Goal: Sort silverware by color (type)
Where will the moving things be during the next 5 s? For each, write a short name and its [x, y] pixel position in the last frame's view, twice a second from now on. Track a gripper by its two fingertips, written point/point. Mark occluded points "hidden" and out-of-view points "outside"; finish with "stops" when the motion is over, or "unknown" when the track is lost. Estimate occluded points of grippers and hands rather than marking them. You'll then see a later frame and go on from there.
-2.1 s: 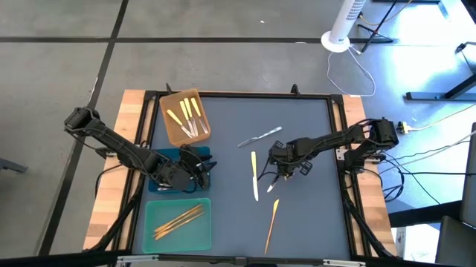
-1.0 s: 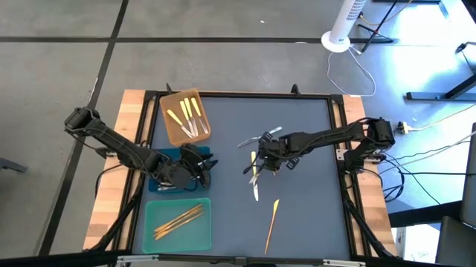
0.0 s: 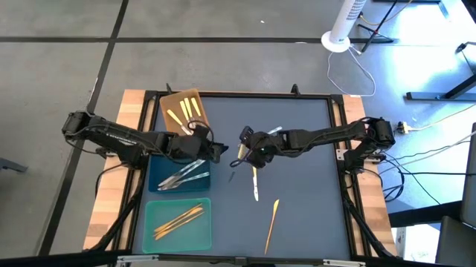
yellow-handled knife: [237, 162] [236, 162] [235, 162] [235, 164] [235, 169] [233, 173] [228, 172] [227, 171] [226, 170] [226, 169] [227, 161]
robot's left gripper: [224, 145]/[228, 148] [225, 141]/[229, 142] [235, 145]/[239, 146] [236, 149]/[240, 150] [236, 161]/[239, 163] [235, 166]/[238, 168] [235, 166]/[238, 168] [235, 166]/[237, 167] [236, 166]/[236, 167] [236, 165]/[237, 166] [236, 157]/[237, 157]
robot's right gripper: [245, 144]/[244, 143] [238, 141]/[237, 140] [237, 142]/[236, 142] [237, 145]/[236, 144] [236, 155]/[235, 154] [235, 154]/[233, 153] [232, 155]/[231, 154] [231, 154]/[230, 154] [231, 154]/[230, 153] [232, 155]/[229, 153] [238, 147]/[235, 142]

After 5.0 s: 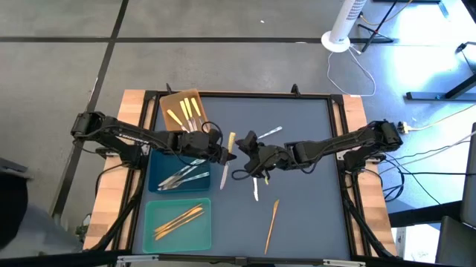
yellow-handled knife: [227, 161] [221, 139] [198, 117] [187, 115] [184, 117] [182, 120] stops
robot's left gripper: [236, 157]/[237, 157] [231, 137]/[231, 137] [207, 113]/[208, 113] [186, 109]/[187, 109] [180, 119]/[181, 119] [179, 119]/[181, 119] [178, 119]/[183, 119] [177, 119]/[184, 119] [177, 118]/[184, 118] [190, 114]/[196, 113] [206, 116]/[211, 117]
robot's right gripper: [238, 147]/[235, 142] [248, 145]/[246, 138] [255, 145]/[253, 137] [255, 143]/[252, 135] [255, 143]/[252, 135] [255, 143]/[252, 135] [255, 143]/[252, 135] [255, 143]/[252, 135] [255, 144]/[253, 136] [257, 158]/[252, 151] [258, 161]/[253, 154]

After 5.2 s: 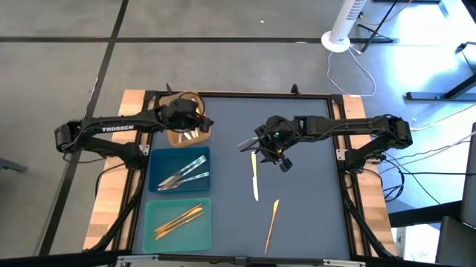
robot's left gripper: [209, 121]/[214, 122] [216, 133]/[220, 136] [218, 144]/[222, 148] [218, 148]/[222, 153] [218, 148]/[222, 153] [218, 148]/[222, 152] [218, 146]/[222, 151] stops
robot's right gripper: [260, 162]/[255, 154] [260, 156]/[255, 148] [261, 139]/[258, 131] [269, 133]/[268, 126] [273, 136]/[272, 130] [271, 136]/[269, 129] [271, 136]/[270, 131] [270, 134]/[270, 134] [271, 134]/[270, 134] [272, 129]/[272, 129] [270, 132]/[270, 132]

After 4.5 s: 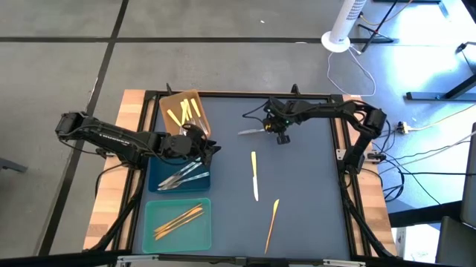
silver knife: [261, 131] [259, 137] [246, 144] [233, 152] [219, 159] [200, 167] [188, 172] [187, 171] stops
robot's left gripper: [217, 143]/[221, 147] [217, 143]/[221, 147] [217, 143]/[221, 147] [215, 144]/[218, 149] [206, 147]/[206, 156] [201, 144]/[200, 153] stops
robot's right gripper: [272, 129]/[272, 129] [270, 132]/[270, 132] [267, 129]/[267, 129] [251, 131]/[251, 131] [235, 150]/[235, 150] [211, 163]/[211, 163] [199, 166]/[199, 166] [200, 164]/[200, 164] [200, 164]/[199, 163] [200, 161]/[200, 161] [200, 163]/[199, 159]

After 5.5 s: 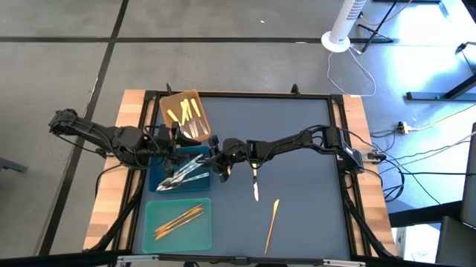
robot's left gripper: [201, 144]/[200, 153] [202, 145]/[201, 153] [204, 146]/[204, 154] [214, 142]/[216, 148] [236, 141]/[240, 146] [244, 150]/[251, 152] [246, 164]/[254, 166] [248, 157]/[255, 158] [251, 157]/[258, 159] stops
robot's right gripper: [201, 164]/[199, 158] [201, 164]/[199, 158] [228, 164]/[225, 158] [264, 146]/[263, 139] [288, 141]/[289, 135] [291, 143]/[292, 136] [290, 151]/[290, 144] stops

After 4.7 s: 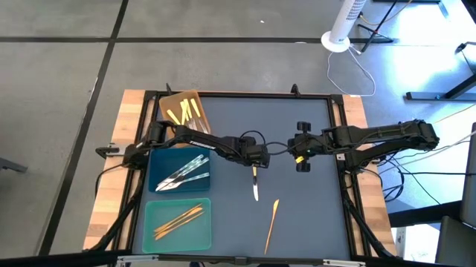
yellow-handled knife: [254, 176] [254, 176] [252, 176] [250, 175] [250, 168] [247, 149] [228, 131] [199, 113] [185, 115] [180, 118] [177, 121]
robot's left gripper: [251, 159]/[259, 160] [252, 160]/[259, 162] [252, 160]/[257, 161] [253, 159]/[256, 160] [253, 153]/[256, 154] [253, 136]/[256, 136] [235, 109]/[238, 110] [200, 94]/[203, 95] [187, 100]/[190, 101] [182, 104]/[185, 105] [177, 108]/[181, 109]

